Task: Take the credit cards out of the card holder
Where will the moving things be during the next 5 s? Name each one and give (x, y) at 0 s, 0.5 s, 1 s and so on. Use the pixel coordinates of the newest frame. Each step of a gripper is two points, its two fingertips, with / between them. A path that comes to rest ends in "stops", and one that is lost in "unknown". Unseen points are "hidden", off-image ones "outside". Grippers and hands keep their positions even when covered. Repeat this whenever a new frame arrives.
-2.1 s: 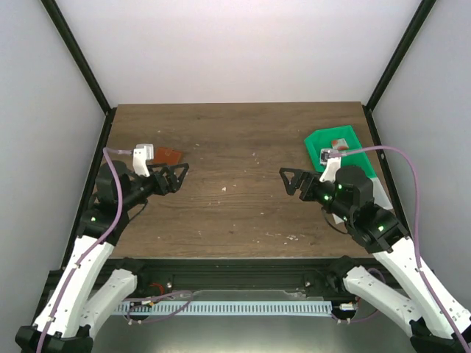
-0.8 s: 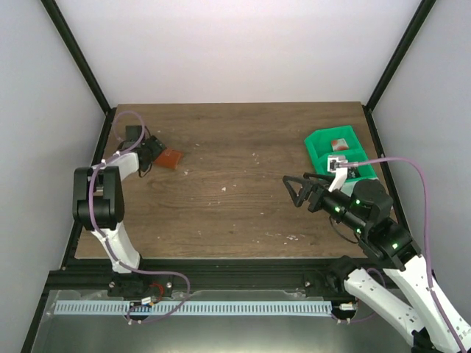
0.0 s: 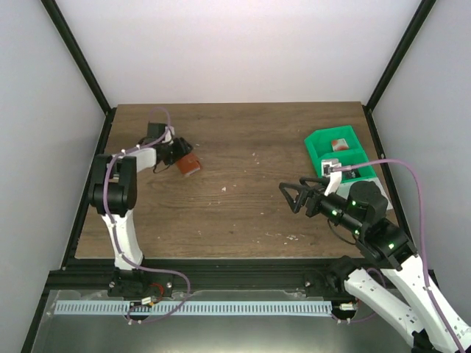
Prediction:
brown leather card holder: (188, 163) (202, 184) (209, 189) (223, 197) (232, 204) (233, 204) (234, 204) (241, 202) (261, 199) (265, 200) (245, 207)
robot's left gripper: (180, 152)/(190, 146) (189, 168)/(199, 162) (185, 180)/(191, 177) (211, 190)/(215, 188) (222, 207)/(226, 205) (223, 209)/(227, 207) (224, 209)/(227, 207) (224, 209)/(228, 207) (218, 196)/(232, 191) (208, 197)/(225, 191) (210, 199)/(224, 194)
robot's right gripper: (280, 184)/(300, 178) (274, 188)/(293, 183) (270, 192)/(287, 189) (265, 197)/(276, 198) (258, 211)/(265, 213) (245, 207)/(255, 209) (239, 205)/(249, 208) (242, 205)/(244, 205) (262, 196)/(263, 196) (267, 203)/(268, 203) (238, 213)/(245, 211)

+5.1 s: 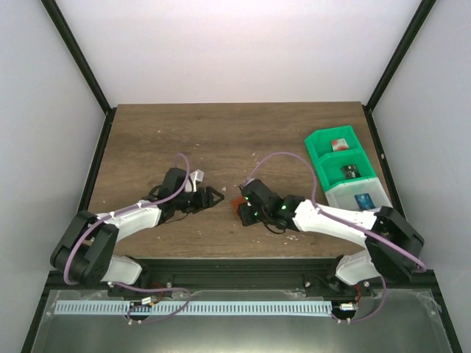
robot's left gripper: (212, 200)/(224, 196) (226, 207)/(234, 205) (233, 210)/(238, 209) (231, 210)/(238, 209) (232, 211)/(235, 211) (232, 212)/(235, 212) (233, 209)/(240, 209) (231, 211)/(239, 211) (233, 210)/(237, 211) (233, 210)/(233, 210) (231, 212)/(231, 212)
robot's right gripper: (238, 211)/(245, 209) (250, 204)/(257, 202) (249, 208)/(255, 207) (249, 212)/(249, 212) (248, 211)/(254, 211) (249, 211)/(250, 211) (246, 211)/(247, 211) (246, 211)/(247, 211) (246, 211)/(247, 211) (248, 212)/(249, 212) (251, 214)/(258, 214)

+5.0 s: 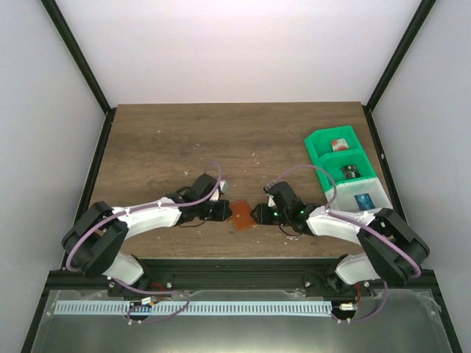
brown leather card holder: (242, 215) (241, 215) (242, 215) (244, 215) (245, 215) (249, 215) (251, 218) (252, 219) stops
robot's left gripper: (231, 211)/(231, 211) (229, 210)/(229, 210) (232, 209)/(232, 209) (232, 208)/(232, 208) (230, 211)/(230, 211) (221, 213)/(221, 213) (219, 213)/(219, 213) (221, 214)/(232, 214) (229, 216)/(235, 215) (234, 216)/(235, 216) (236, 219)/(237, 218)
robot's right gripper: (251, 214)/(258, 214) (234, 215)/(251, 212) (231, 222)/(252, 216) (235, 220)/(252, 214) (244, 213)/(254, 210) (261, 212)/(264, 211) (265, 218)/(267, 217) (264, 222)/(267, 222) (264, 223)/(266, 222) (262, 224)/(269, 224) (248, 208)/(256, 207)

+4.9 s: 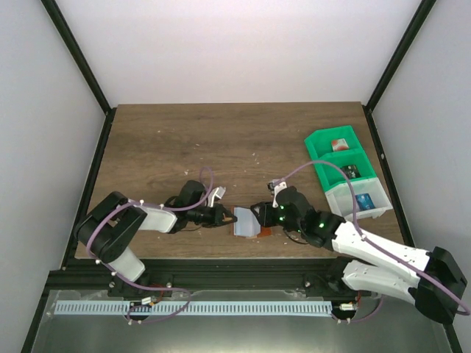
robot's right gripper: (251, 207)/(258, 206) (238, 221)/(250, 219) (236, 226)/(250, 224) (237, 227)/(250, 225) (242, 227)/(254, 225) (239, 225)/(256, 222) (237, 229)/(255, 225) (239, 227)/(252, 225) (246, 226)/(259, 224) (261, 225)/(274, 223) (245, 217)/(255, 216)

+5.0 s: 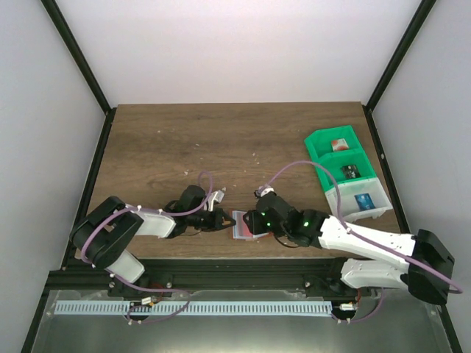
robot's left gripper: (235, 221)/(235, 221) (235, 222)/(236, 222) (235, 222)/(236, 222) (230, 224)/(235, 223) (224, 218)/(230, 218) (234, 210)/(235, 210) (234, 220)/(234, 220) (233, 219)/(233, 219) (233, 219)/(233, 219) (230, 217)/(230, 217) (220, 212)/(224, 211)
robot's right gripper: (243, 217)/(253, 215) (236, 227)/(250, 224) (234, 231)/(251, 226) (236, 232)/(252, 227) (237, 231)/(252, 226) (236, 230)/(251, 226) (236, 230)/(253, 225) (241, 227)/(257, 223) (248, 224)/(264, 221) (259, 229)/(274, 226) (262, 222)/(268, 221)

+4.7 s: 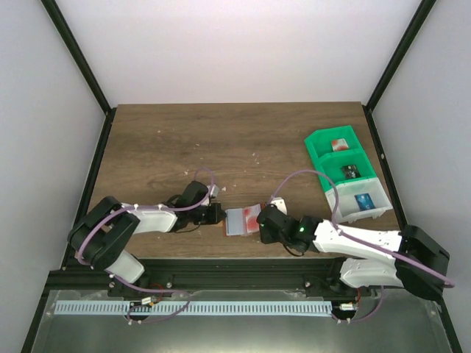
red and white credit card: (252, 218) (250, 218) (250, 218) (250, 219) (250, 219) (250, 219) (250, 219) (250, 219) (244, 214) (238, 210) (231, 205)
robot's left gripper: (225, 214)/(225, 214) (222, 205)/(229, 204) (239, 213)/(244, 212) (239, 216)/(244, 215) (241, 216)/(245, 215) (242, 215)/(245, 215) (243, 216)/(244, 215) (244, 215)/(244, 215) (236, 212)/(236, 212) (228, 208)/(228, 208) (224, 202)/(224, 202)
robot's right gripper: (260, 227)/(274, 225) (259, 218)/(262, 217) (256, 213)/(258, 213) (257, 221)/(259, 220) (256, 220)/(258, 220) (256, 220)/(258, 220) (256, 220)/(258, 220) (255, 220)/(259, 220) (255, 220)/(259, 220) (255, 221)/(260, 221) (245, 209)/(257, 209)

